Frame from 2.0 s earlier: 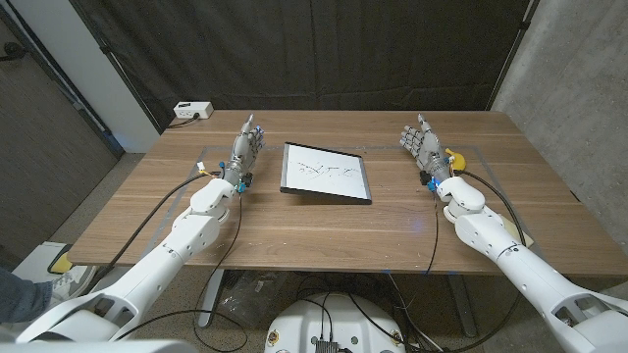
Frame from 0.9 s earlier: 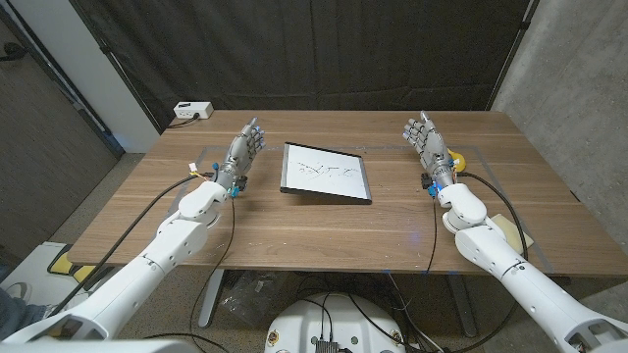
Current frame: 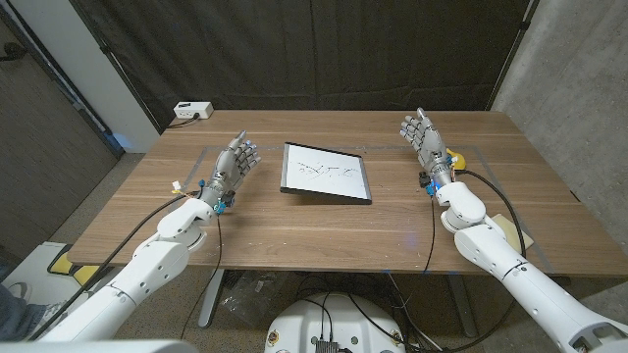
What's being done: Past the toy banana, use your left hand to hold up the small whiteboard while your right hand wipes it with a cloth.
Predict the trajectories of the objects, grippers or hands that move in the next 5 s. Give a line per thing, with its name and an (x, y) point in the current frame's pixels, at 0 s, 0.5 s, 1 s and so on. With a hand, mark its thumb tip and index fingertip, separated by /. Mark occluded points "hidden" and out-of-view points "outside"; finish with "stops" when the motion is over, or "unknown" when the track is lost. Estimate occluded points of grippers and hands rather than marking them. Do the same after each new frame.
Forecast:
left hand: (244, 131)/(250, 142) (238, 137)/(250, 151) (241, 140)/(255, 156) (244, 142)/(260, 162) (254, 144)/(267, 164) (266, 147)/(276, 166) (274, 150)/(283, 167) (279, 153)/(286, 167) (284, 156)/(290, 168) (289, 159)/(294, 168) (293, 163)/(297, 169)

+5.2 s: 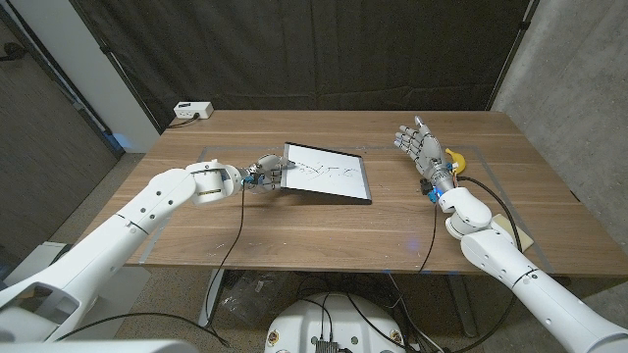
right hand: (416, 117)/(400, 127) (418, 118)/(400, 128) (426, 115)/(410, 124) (438, 114)/(425, 120) (452, 117)/(444, 121) (466, 125)/(461, 125) (478, 135)/(475, 129) (490, 145)/(490, 134) (497, 157)/(500, 143) (501, 170)/(509, 152) (499, 181)/(508, 161)

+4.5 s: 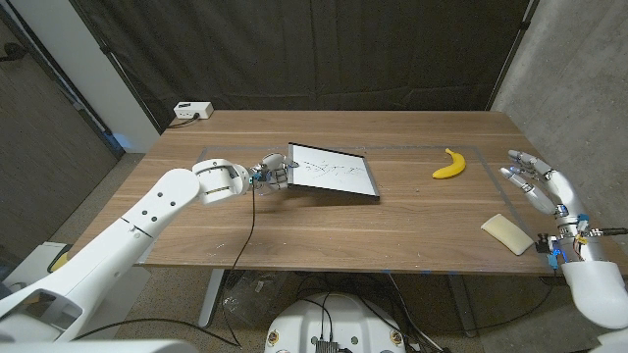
right hand: (501, 170)/(509, 152) (499, 181)/(508, 161) (500, 194)/(510, 174) (502, 207)/(513, 188) (496, 218)/(511, 194) (493, 224)/(509, 198) (488, 228)/(507, 204) (490, 231)/(508, 209) (490, 234)/(506, 214) (492, 237)/(502, 218) (493, 229)/(502, 219)

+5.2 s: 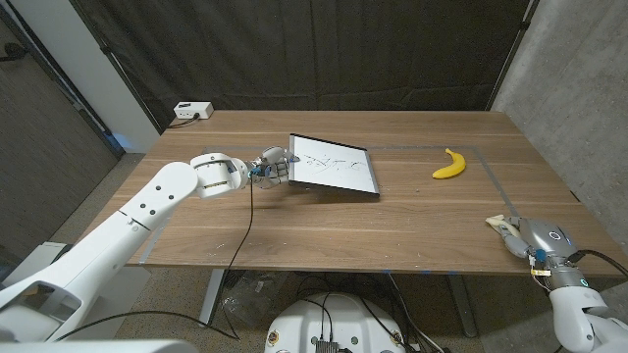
pale yellow cloth: (506, 228) (495, 215) (477, 198) (451, 182) (423, 174) (392, 167) (376, 168) (360, 168) (350, 168) (344, 170) (343, 173)
right hand: (494, 225)/(502, 220) (485, 210)/(491, 206) (470, 193)/(473, 188) (444, 179)/(446, 172) (417, 171)/(418, 164) (388, 165)/(390, 157) (371, 164)/(370, 157) (355, 164)/(352, 157) (345, 165)/(341, 157) (339, 167)/(336, 160) (337, 171)/(334, 165)

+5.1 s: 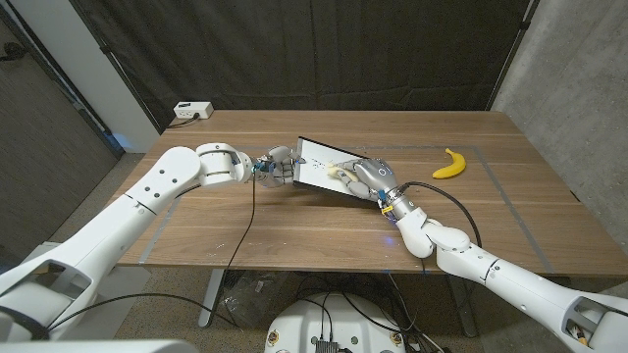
pale yellow cloth: (342, 174) (342, 172) (345, 167) (347, 165) (343, 168) (339, 170) (342, 167) (351, 163) (354, 162) (346, 168) (341, 170)
right hand: (337, 172)/(334, 166) (338, 172)/(335, 165) (342, 167)/(340, 160) (345, 165)/(343, 157) (340, 169)/(339, 161) (335, 172)/(334, 164) (339, 169)/(339, 162) (349, 165)/(348, 158) (351, 164)/(351, 158) (343, 168)/(342, 162) (337, 171)/(336, 164)

